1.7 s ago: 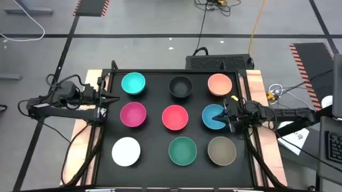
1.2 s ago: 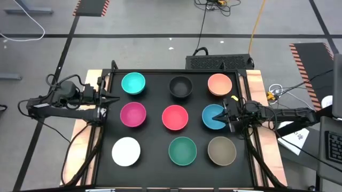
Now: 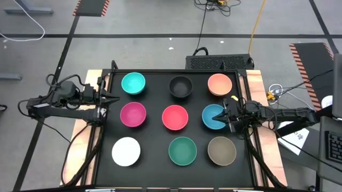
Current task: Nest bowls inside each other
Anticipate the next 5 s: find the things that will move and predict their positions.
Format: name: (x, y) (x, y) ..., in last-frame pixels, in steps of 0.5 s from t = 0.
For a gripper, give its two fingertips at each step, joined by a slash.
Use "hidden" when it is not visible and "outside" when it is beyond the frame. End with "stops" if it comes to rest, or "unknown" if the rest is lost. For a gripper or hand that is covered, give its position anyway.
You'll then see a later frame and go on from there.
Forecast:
right gripper: (212, 118)/(212, 119) (212, 118)/(212, 119) (212, 118)/(212, 119) (212, 118)/(212, 119) (212, 118)/(212, 119) (212, 118)/(212, 119) (212, 118)/(212, 119) (212, 118)/(212, 119) (212, 118)/(212, 119) (218, 112)/(218, 113) (219, 112)/(219, 113)

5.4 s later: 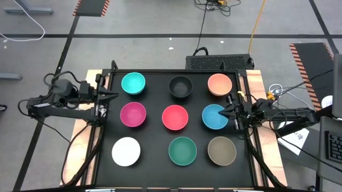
left gripper: (119, 95)/(119, 94) (143, 97)/(143, 94) (136, 91)/(132, 80) (133, 89)/(128, 78) (131, 87)/(126, 76) (131, 89)/(127, 77) stops
right gripper: (218, 112)/(218, 113) (212, 108)/(212, 110) (207, 96)/(207, 106) (207, 93)/(206, 103) (208, 91)/(207, 101) (214, 80)/(210, 89) (221, 77)/(216, 84) (221, 81)/(217, 88) (222, 82)/(218, 89) stops

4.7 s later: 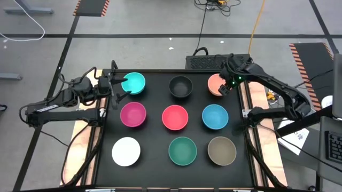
right gripper: (223, 84)/(219, 90) (220, 83)/(217, 91) (218, 84)/(216, 93) (216, 85)/(218, 95) (216, 85)/(218, 95) (215, 86)/(217, 96) (214, 87)/(217, 96) (215, 88)/(216, 95) (216, 90)/(216, 92) (215, 88)/(215, 90) (214, 88)/(213, 90)

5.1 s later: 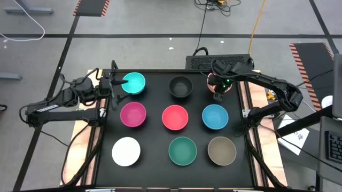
peach bowl: (220, 82) (216, 84) (209, 83) (204, 90) (200, 93) (195, 95) (192, 99) (191, 107) (190, 118) (186, 126) (186, 130)
right gripper: (213, 88)/(213, 90) (211, 91)/(211, 93) (205, 91)/(205, 93) (202, 98)/(202, 100) (200, 102)/(199, 104) (195, 104)/(195, 106) (193, 108)/(193, 110) (193, 117)/(193, 119) (193, 127)/(194, 129) (191, 136)/(192, 138) (191, 139)/(192, 142)

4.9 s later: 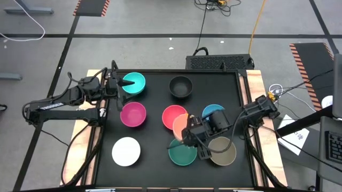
peach bowl: (186, 128) (184, 137) (183, 140) (184, 141) (184, 145) (184, 146) (184, 145) (183, 147) (180, 150) (180, 151) (181, 148)
left gripper: (137, 95)/(135, 83) (137, 95)/(135, 83) (137, 95)/(135, 83) (137, 95)/(135, 83) (137, 96)/(135, 84) (137, 97)/(135, 85) (137, 99)/(136, 87) (137, 101)/(136, 89) (137, 105)/(137, 92) (137, 107)/(137, 94) (136, 108)/(137, 95)
right gripper: (191, 138)/(192, 140) (190, 147)/(191, 149) (189, 149)/(190, 151) (190, 151)/(191, 153) (189, 155)/(190, 157) (189, 156)/(190, 158) (189, 154)/(190, 157) (188, 157)/(190, 159) (185, 159)/(186, 162) stops

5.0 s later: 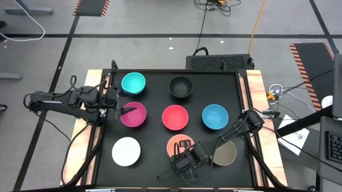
left gripper: (136, 108)/(137, 95) (136, 110)/(136, 97) (136, 111)/(136, 99) (136, 113)/(136, 99) (136, 113)/(137, 99) (136, 113)/(137, 99) (134, 110)/(133, 96) (134, 108)/(132, 94) (131, 95)/(127, 82) (131, 84)/(125, 73) (134, 79)/(128, 70)
right gripper: (185, 158)/(187, 162) (183, 156)/(189, 164) (180, 154)/(188, 165) (175, 145)/(181, 157) (178, 129)/(182, 143) (184, 112)/(185, 126) (197, 97)/(197, 109) (199, 95)/(199, 106) (197, 98)/(197, 109) (197, 100)/(197, 110) (197, 101)/(197, 111)

